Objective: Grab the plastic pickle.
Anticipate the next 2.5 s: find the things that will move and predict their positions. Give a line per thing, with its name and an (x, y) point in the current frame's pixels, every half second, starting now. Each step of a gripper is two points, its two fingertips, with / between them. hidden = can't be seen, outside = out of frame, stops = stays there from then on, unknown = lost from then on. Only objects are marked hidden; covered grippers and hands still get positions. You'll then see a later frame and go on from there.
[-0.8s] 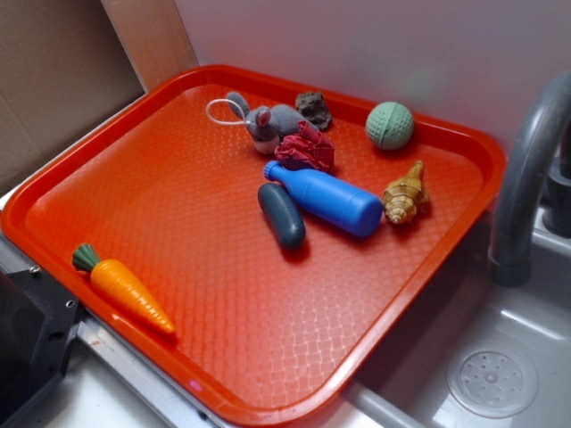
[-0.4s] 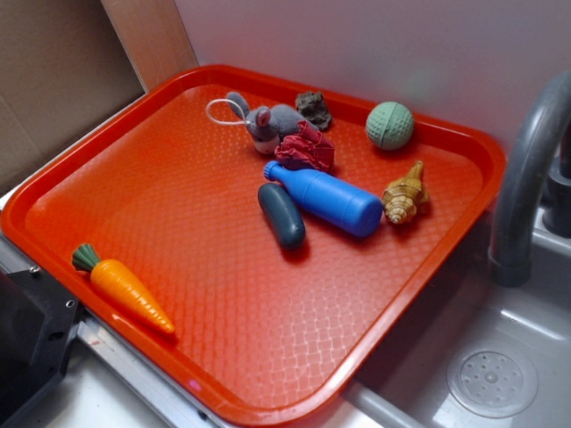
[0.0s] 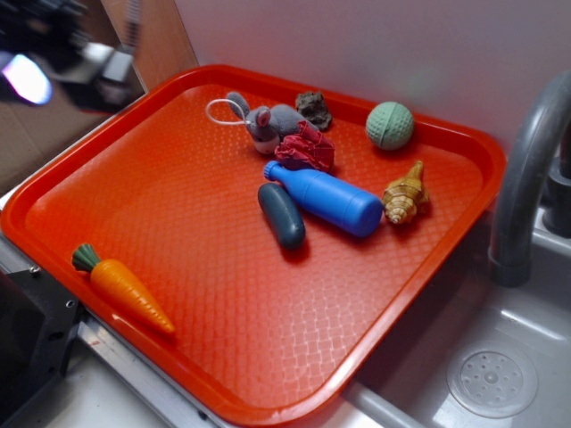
dark green plastic pickle: (282, 216) (282, 216) (282, 216) (272, 210) (219, 180) (167, 150)
blue plastic bottle: (328, 199) (328, 199) (328, 199) (329, 198) (333, 193) (337, 187)
tan spiral seashell: (404, 196) (404, 196) (404, 196) (406, 195) (413, 189) (421, 184)
robot's right gripper: (49, 87)/(114, 89) (172, 157)/(240, 146) (221, 195)/(291, 182) (235, 204)/(304, 190) (233, 224)/(295, 213) (179, 157)/(216, 149)

